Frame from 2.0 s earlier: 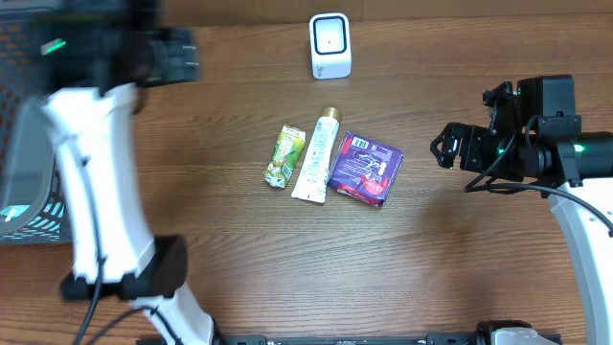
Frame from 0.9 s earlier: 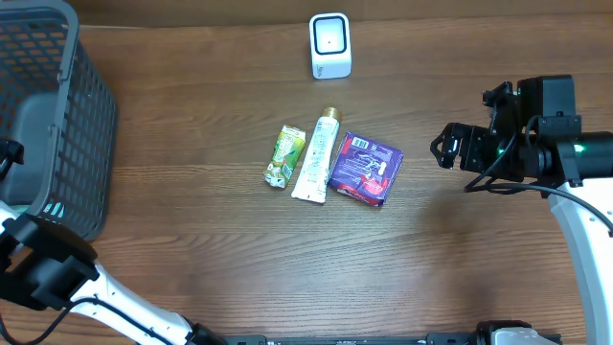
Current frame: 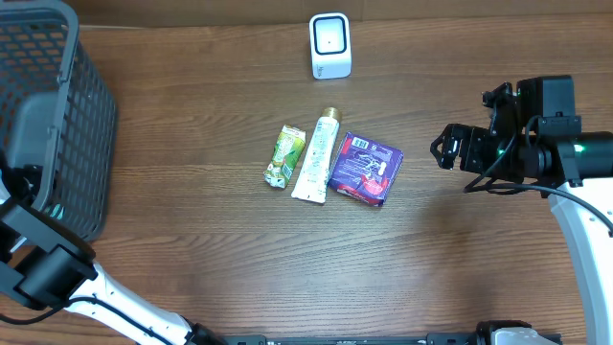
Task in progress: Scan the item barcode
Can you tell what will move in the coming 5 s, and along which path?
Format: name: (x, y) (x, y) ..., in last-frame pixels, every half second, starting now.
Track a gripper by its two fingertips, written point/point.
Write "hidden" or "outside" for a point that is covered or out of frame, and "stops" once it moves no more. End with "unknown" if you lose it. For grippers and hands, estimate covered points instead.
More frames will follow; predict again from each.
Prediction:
teal snack packet: (36, 211) hidden hidden hidden (187, 82) (245, 151) (261, 166) stops
robot's left gripper: (32, 234)/(49, 192) (48, 223)/(51, 214) (45, 191)/(45, 189) (30, 73)/(31, 72) (219, 112)/(221, 112) (243, 163)/(245, 164) (238, 161)/(266, 168) (193, 72)/(251, 69) (129, 69)/(194, 52) stops
robot's right gripper: (433, 149)/(479, 158) (433, 149)/(479, 158) (433, 147)/(479, 156) (433, 146)/(479, 154) (433, 145)/(479, 153) (433, 144)/(479, 153) (433, 144)/(479, 153) (421, 147)/(463, 160) (384, 169)/(417, 187) (371, 183)/(394, 204) (379, 189)/(389, 199)

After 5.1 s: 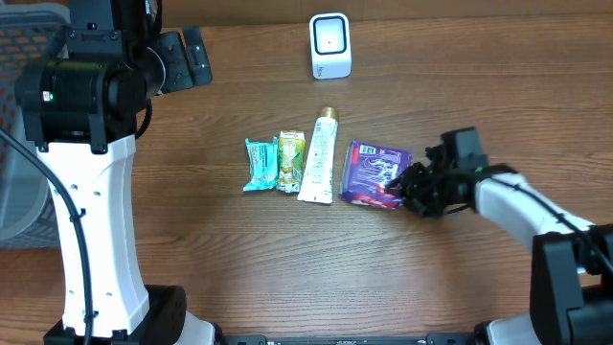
purple package: (375, 175) (381, 173) (381, 173) (377, 169) (373, 152) (368, 126) (369, 105) (387, 31) hidden (349, 2) (346, 4)
robot's right gripper: (385, 191)/(396, 201) (401, 170)/(432, 172) (400, 180)/(425, 196) (390, 177)/(403, 195) (395, 180)/(396, 182) (400, 150)/(401, 150) (391, 122)/(391, 122) (413, 54)/(414, 54) outside (358, 0)/outside (352, 10)/(353, 10)

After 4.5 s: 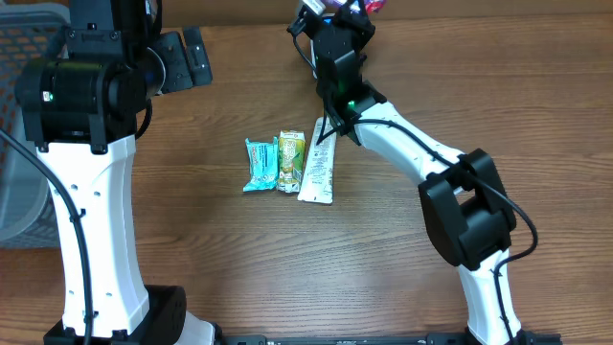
purple package: (349, 2) (346, 4) (344, 5) (341, 8) (341, 13) (357, 29) (442, 89) (494, 139) (500, 143) stops
robot's right gripper: (358, 0)/outside (352, 10)/(353, 10) (356, 9)/(357, 9) (346, 19)/(346, 18) (347, 20)/(347, 19) (363, 33)/(364, 32) (487, 76)/(487, 77) (507, 150)/(510, 153) (494, 106)/(523, 131) (358, 129)/(384, 136) (327, 156)/(346, 163)

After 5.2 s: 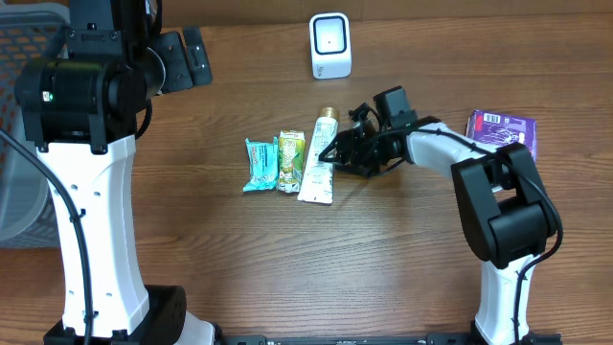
white tube with gold cap: (320, 157) (317, 158) (348, 114) (358, 98) (392, 91) (383, 70) (364, 46) (347, 35) (335, 42) (352, 63) (413, 104)
purple package: (500, 143) (500, 143) (500, 143) (500, 143) (500, 143) (500, 143) (500, 143) (500, 143) (500, 143) (503, 148) (512, 160)
robot's right gripper: (321, 160)/(336, 168) (321, 171)/(322, 172) (346, 133)/(346, 133) (361, 118)/(361, 118) (382, 132)/(382, 132) (395, 14)/(395, 14) (374, 31)/(374, 31) (366, 40)/(366, 40) (361, 63)/(361, 63) (399, 65)/(399, 65) (450, 116)/(450, 116)

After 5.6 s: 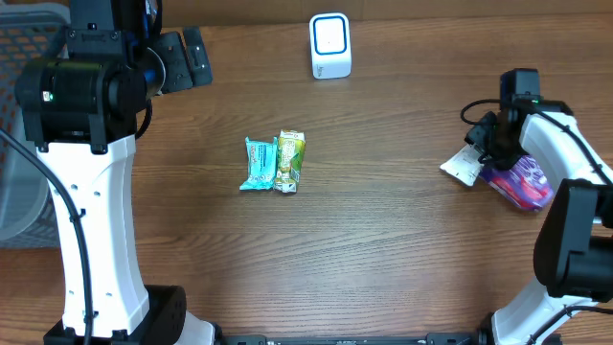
green snack pouch: (289, 162) (289, 162) (289, 162) (291, 163) (300, 165) (303, 165) (308, 167) (322, 173) (332, 171) (332, 171) (324, 173)
robot's right gripper: (472, 143)/(489, 157) (400, 118)/(435, 143) (295, 138)/(337, 144) (280, 171)/(314, 173) (298, 176)/(317, 177) (312, 183)/(318, 182) (308, 183)/(314, 184) (340, 184)/(357, 186) (347, 171)/(376, 159) (334, 199)/(366, 171) (342, 186)/(346, 183)

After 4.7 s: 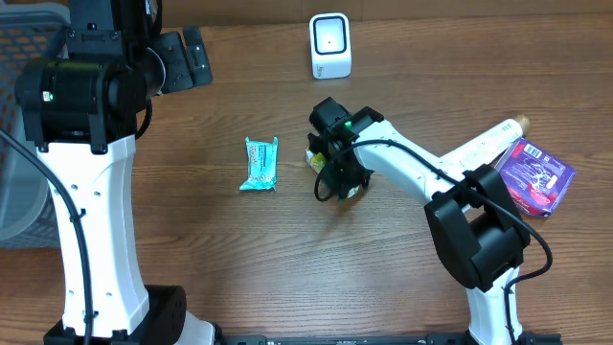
green snack pouch: (332, 171) (318, 175) (326, 180) (331, 182) (331, 183) (337, 187) (370, 185) (373, 181) stops
robot's right gripper: (337, 193)/(360, 173) (330, 192)/(334, 190) (340, 192)/(355, 195) (347, 171)/(383, 170) (297, 206)/(335, 189) (309, 199)/(351, 185) (358, 176)/(402, 169) (358, 170)/(402, 169) (372, 153)/(416, 158) (376, 150)/(420, 152) (378, 150)/(420, 165)

